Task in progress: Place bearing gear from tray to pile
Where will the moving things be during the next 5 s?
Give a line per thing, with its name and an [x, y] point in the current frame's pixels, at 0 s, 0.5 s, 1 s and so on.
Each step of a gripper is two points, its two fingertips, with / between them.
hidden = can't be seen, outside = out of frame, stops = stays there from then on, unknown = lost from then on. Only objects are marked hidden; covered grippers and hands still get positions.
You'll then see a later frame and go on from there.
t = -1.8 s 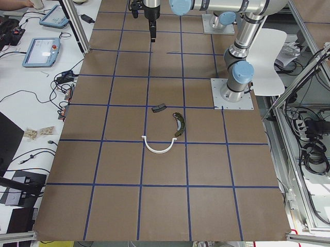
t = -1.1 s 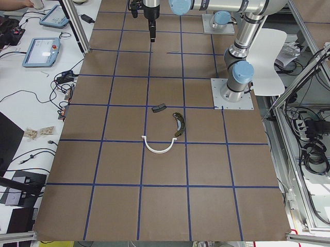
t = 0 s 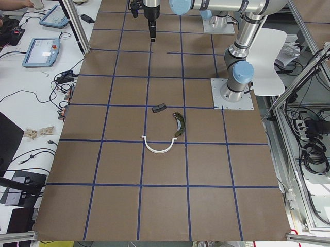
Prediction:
robot's right gripper: outside outside outside outside outside outside outside [156, 12]/[157, 10] [152, 38]/[153, 37] [153, 48]/[155, 46] [148, 31]/[152, 27]

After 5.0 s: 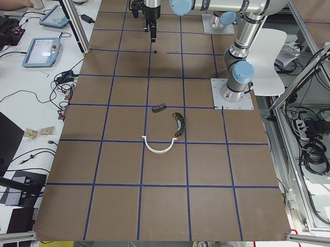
small black bearing gear: [155, 51] [155, 51] [155, 51] [155, 51] [155, 51] [155, 52] [156, 53] [154, 64] [151, 77] [153, 96] [158, 118]
robot's left gripper: [153, 42]/[152, 31] [154, 40]/[154, 30] [156, 42]/[154, 33] [161, 48]/[158, 40] [158, 54]/[156, 47] [156, 56]/[156, 49] [157, 56]/[157, 53] [155, 55]/[155, 53] [152, 69]/[152, 66] [154, 98]/[154, 94] [160, 119]/[160, 115]
robot's right gripper: [148, 31]/[152, 27] [154, 1]/outside outside outside outside outside outside outside outside [158, 3]/[159, 1] [155, 29]/[156, 27]

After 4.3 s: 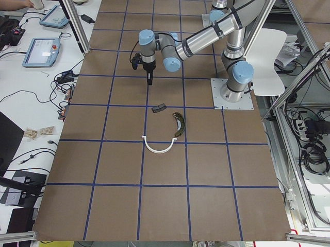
small black bearing gear: [150, 84] [157, 114] [158, 120] stops
small black bearing gear: hidden [154, 20] [154, 39] [154, 47] [153, 50] [153, 54] [153, 54] [153, 54] [153, 54] [149, 59] [144, 65]
robot's left gripper: [151, 84]/[151, 81] [159, 114]/[159, 110] [158, 122]/[158, 117] [146, 112]/[147, 100] [141, 85]/[142, 75] [146, 62]/[146, 53] [152, 55]/[151, 47] [155, 57]/[153, 50] [153, 57]/[152, 52] [153, 54]/[152, 52] [146, 56]/[145, 53]
robot's right gripper: outside [155, 17]/[157, 16] [155, 42]/[157, 41] [153, 45]/[156, 41] [147, 13]/[151, 7] outside outside stops

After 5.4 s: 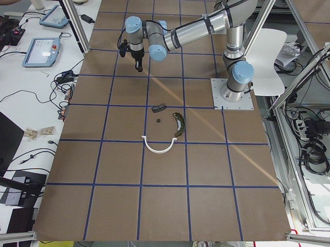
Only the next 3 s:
small black bearing gear: [140, 70] [145, 89] [151, 107] [156, 125] stops
robot's left gripper: [141, 71]/[141, 68] [146, 109]/[146, 106] [152, 124]/[153, 120] [155, 126]/[156, 120] [149, 108]/[150, 95] [148, 65]/[150, 54] [156, 42]/[156, 32]

